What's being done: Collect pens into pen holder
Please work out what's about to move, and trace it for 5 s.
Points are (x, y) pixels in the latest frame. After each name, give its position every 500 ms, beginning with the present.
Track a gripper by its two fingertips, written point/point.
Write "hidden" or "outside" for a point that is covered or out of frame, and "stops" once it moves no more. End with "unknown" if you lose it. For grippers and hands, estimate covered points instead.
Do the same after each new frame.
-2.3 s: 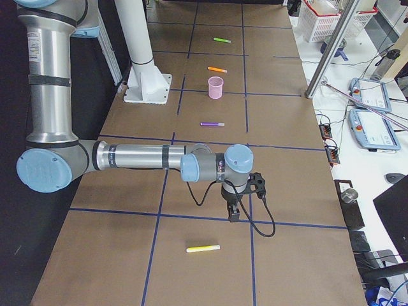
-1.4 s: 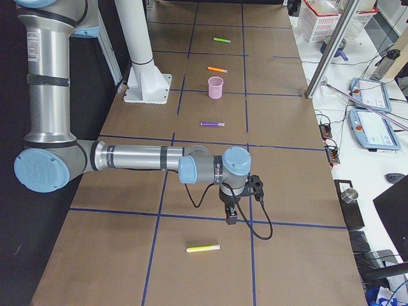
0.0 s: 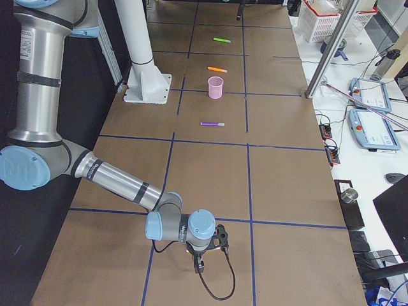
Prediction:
robot's left gripper: (240, 15)/(238, 20) (239, 17)/(237, 23) (239, 18)/(236, 23) (239, 18)/(236, 24) (238, 20)/(235, 26) (233, 29)/(230, 35) (229, 33)/(225, 39) (228, 35)/(224, 41) (227, 37)/(223, 43) stops
robot's right gripper: (193, 242)/(197, 265) (198, 243)/(201, 266) (199, 243)/(201, 266) (198, 241)/(202, 263) (199, 240)/(203, 262) (201, 238)/(205, 260) stops

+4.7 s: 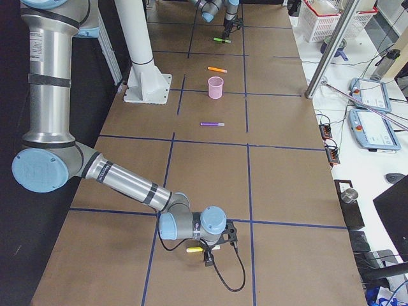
green pen: (222, 40) (222, 40) (222, 40) (222, 40) (227, 39) (232, 39) (240, 47) (234, 56) (228, 64) (223, 73) (220, 78)
robot's left gripper: (227, 38)/(223, 43) (226, 40)/(224, 43) (226, 41)/(224, 42) (226, 41)/(225, 42) (229, 39)/(228, 40) (241, 40)/(240, 41) (244, 49)/(243, 50) (236, 65)/(234, 66) (230, 68)/(228, 69) (226, 74)/(224, 74) (224, 78)/(222, 78)

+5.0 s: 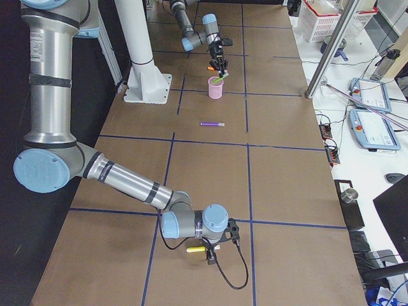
yellow pen: (203, 249) (203, 249) (203, 249) (203, 249) (203, 249) (203, 249) (203, 249) (203, 249) (209, 243) (221, 202) (232, 160)
robot's left gripper: (224, 78)/(222, 78) (225, 77)/(219, 78) (229, 72)/(220, 73) (238, 58)/(232, 61) (235, 52)/(231, 55) (230, 53)/(225, 57) (228, 55)/(223, 59) (228, 54)/(223, 59) (227, 54)/(222, 59) (223, 58)/(217, 64) (220, 62)/(214, 68)
robot's right gripper: (204, 236)/(208, 258) (204, 236)/(208, 258) (204, 236)/(209, 258) (204, 236)/(208, 258) (204, 236)/(208, 258) (204, 236)/(208, 258) (204, 241)/(206, 255) (204, 246)/(205, 252) (210, 241)/(211, 245) (232, 206)/(234, 210) (243, 145)/(245, 148)

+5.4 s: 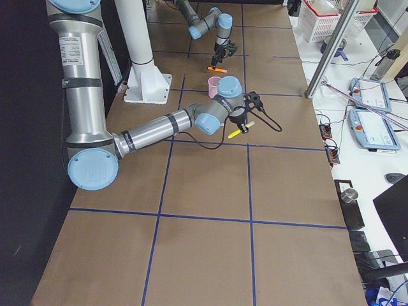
yellow pen: (241, 130) (233, 108) (224, 85) (219, 68) (223, 68) (228, 67) (228, 69) (225, 72) (222, 76) (219, 79) (217, 82)
robot's right gripper: (239, 118)/(241, 121) (232, 95)/(233, 97) (224, 79)/(226, 82) (216, 66)/(217, 68) (214, 60)/(215, 62) (225, 62)/(226, 64) (231, 70)/(232, 72) (226, 71)/(227, 73) (223, 74)/(224, 76) (222, 75)/(223, 77) (221, 69)/(225, 78)

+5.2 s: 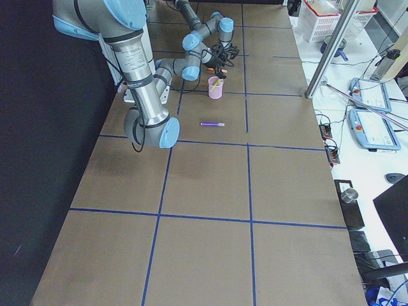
orange pen: (217, 69) (217, 69) (217, 69) (224, 64) (230, 58) (237, 53) (241, 50) (242, 50) (241, 51) (240, 52) (234, 60)
robot's left gripper: (222, 67)/(216, 73) (222, 67)/(216, 73) (221, 70)/(217, 73) (220, 70)/(219, 72) (228, 64)/(227, 65) (239, 54)/(238, 55) (244, 50)/(244, 51) (249, 48)/(248, 48) (246, 53)/(246, 53) (243, 53)/(243, 53) (234, 60)/(234, 60)
robot's right gripper: (221, 65)/(226, 76) (224, 67)/(228, 79) (228, 78)/(232, 89) (230, 80)/(234, 91) (227, 90)/(231, 101) (222, 104)/(225, 115) (220, 110)/(221, 120) (218, 114)/(219, 125) (218, 119)/(218, 130) (217, 115)/(216, 127) (216, 115)/(216, 127)

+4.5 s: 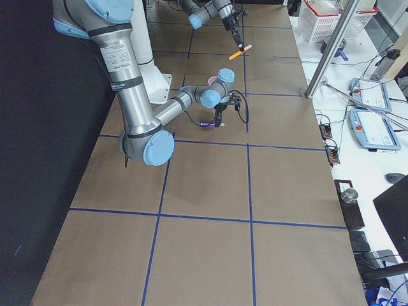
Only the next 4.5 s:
orange pen: (240, 52) (234, 60) (227, 67) (222, 73) hidden hidden hidden hidden hidden hidden
robot's left gripper: (243, 53)/(243, 53) (234, 60)/(234, 60) (224, 70)/(223, 71) (225, 73)/(225, 73) (221, 76)/(220, 77) (220, 76)/(219, 77) (222, 71)/(219, 73) (228, 65)/(225, 69) (238, 52)/(237, 57) (247, 34)/(246, 38)

